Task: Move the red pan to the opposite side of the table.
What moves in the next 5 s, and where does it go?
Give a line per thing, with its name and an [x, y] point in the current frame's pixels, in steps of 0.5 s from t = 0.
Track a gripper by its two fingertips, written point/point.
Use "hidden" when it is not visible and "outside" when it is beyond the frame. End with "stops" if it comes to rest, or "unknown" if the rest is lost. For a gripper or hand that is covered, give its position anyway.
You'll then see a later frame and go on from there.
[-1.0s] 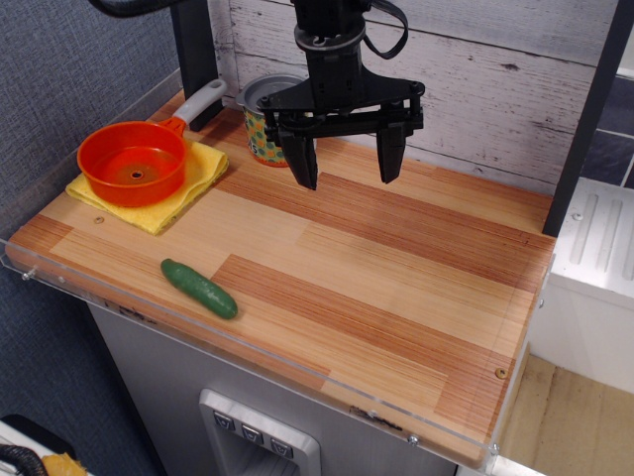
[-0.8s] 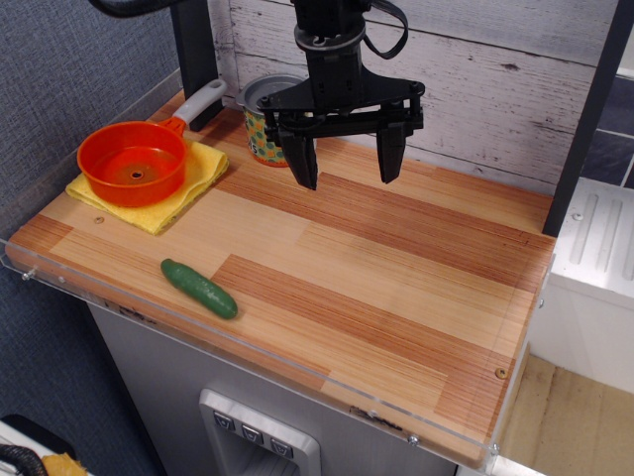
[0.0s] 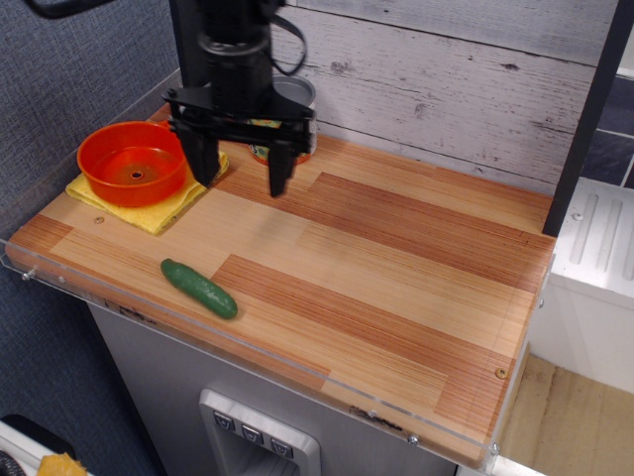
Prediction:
red pan with grey handle: [141, 157] [141, 157] [141, 157] [139, 157] [133, 154] [134, 150] [122, 129] [108, 100] [134, 117] [238, 172] [360, 217]
black robot gripper: [206, 185]/[277, 195] [154, 168]/[214, 181] [129, 162]/[184, 177] [126, 180]/[176, 194] [141, 188]/[167, 196] [153, 179]/[168, 186] [148, 159]/[160, 164] [145, 127]/[159, 133] [177, 145]/[192, 150] [291, 195]/[309, 199] [416, 237]/[437, 238]

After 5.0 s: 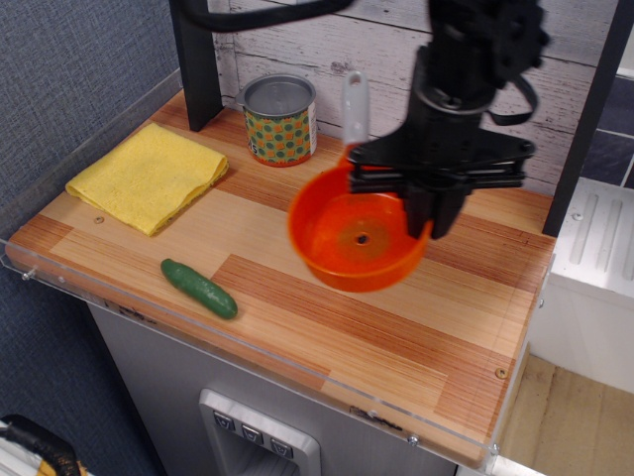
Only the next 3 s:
red pan with grey handle: [360, 217] [408, 230] [423, 231] [431, 237] [439, 241] stops
black robot gripper: [416, 237]/[437, 238] [463, 240]/[480, 236] [474, 238]/[490, 232] [478, 245]/[506, 235] [456, 233]/[527, 210] [406, 207]/[488, 201] [333, 187]/[412, 192]

